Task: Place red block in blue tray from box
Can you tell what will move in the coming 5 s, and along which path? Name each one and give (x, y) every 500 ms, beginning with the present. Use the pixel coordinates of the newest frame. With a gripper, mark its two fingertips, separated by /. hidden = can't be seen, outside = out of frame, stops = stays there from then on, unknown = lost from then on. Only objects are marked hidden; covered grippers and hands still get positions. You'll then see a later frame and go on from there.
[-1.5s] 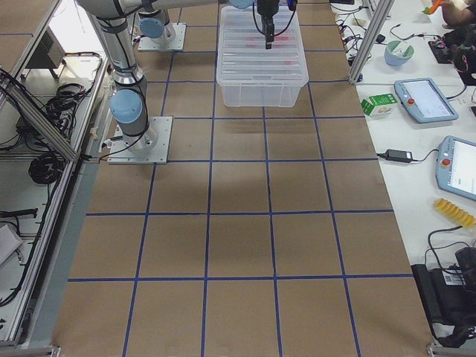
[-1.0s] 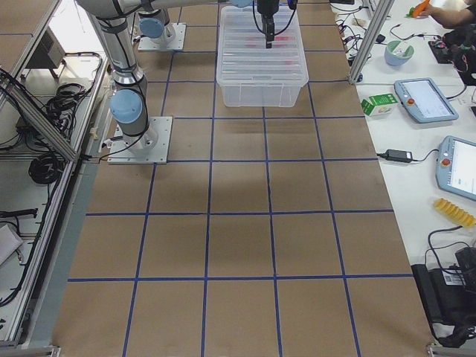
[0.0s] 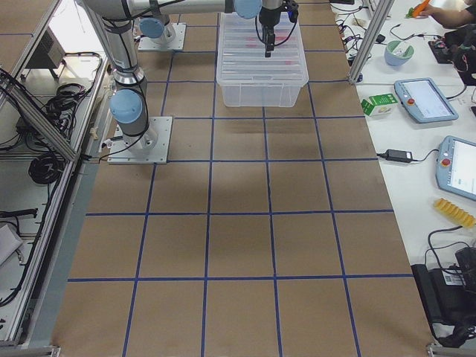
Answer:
black robot gripper: (268, 57)/(267, 45) (268, 57)/(267, 45) (268, 57)/(267, 45) (269, 57)/(268, 46) (269, 58)/(268, 47) (268, 59)/(268, 48) (267, 61)/(266, 50) (265, 64)/(264, 52) (264, 73)/(262, 60) (262, 84)/(260, 70) (261, 94)/(259, 79)

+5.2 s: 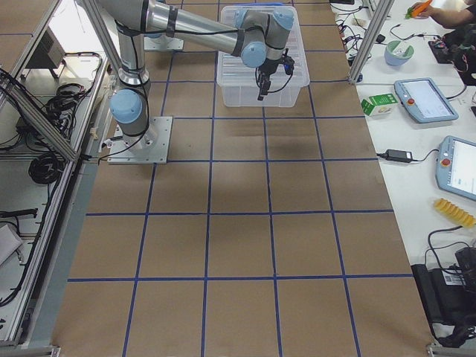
clear plastic box lid: (262, 45) (262, 52) (263, 58) (263, 66) (263, 69) stops
black robot gripper: (260, 100)/(259, 84) (262, 107)/(260, 91) (263, 115)/(261, 98) (264, 125)/(260, 107) (265, 128)/(261, 110) (266, 130)/(261, 112) (268, 118)/(264, 102) (270, 107)/(267, 92) (273, 97)/(271, 83) (275, 90)/(273, 76) (276, 85)/(275, 71)

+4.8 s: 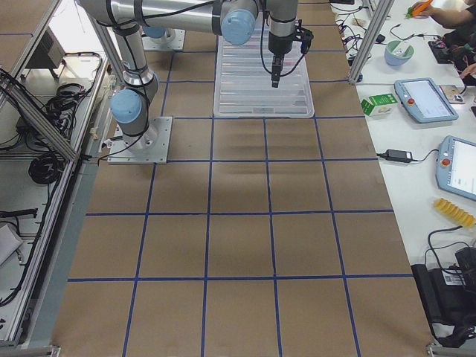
black robot gripper: (275, 87)/(274, 74) (277, 80)/(276, 67) (279, 74)/(278, 61) (267, 62)/(267, 50) (242, 45)/(241, 35) (245, 44)/(245, 34) (254, 45)/(253, 35) (258, 68)/(257, 56) (263, 92)/(261, 79) (262, 111)/(261, 96) (259, 127)/(258, 111)

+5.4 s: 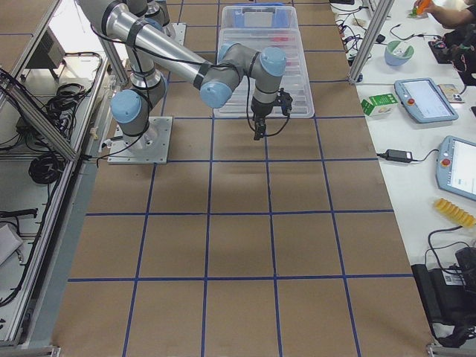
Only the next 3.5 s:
clear plastic box lid: (263, 71) (263, 61) (263, 51) (262, 48) (262, 46) stops
black robot gripper: (257, 140)/(256, 122) (259, 126)/(258, 110) (260, 112)/(260, 97) (261, 92)/(261, 78) (262, 72)/(262, 59) (263, 52)/(262, 41) (259, 42)/(258, 32) (259, 41)/(258, 31)

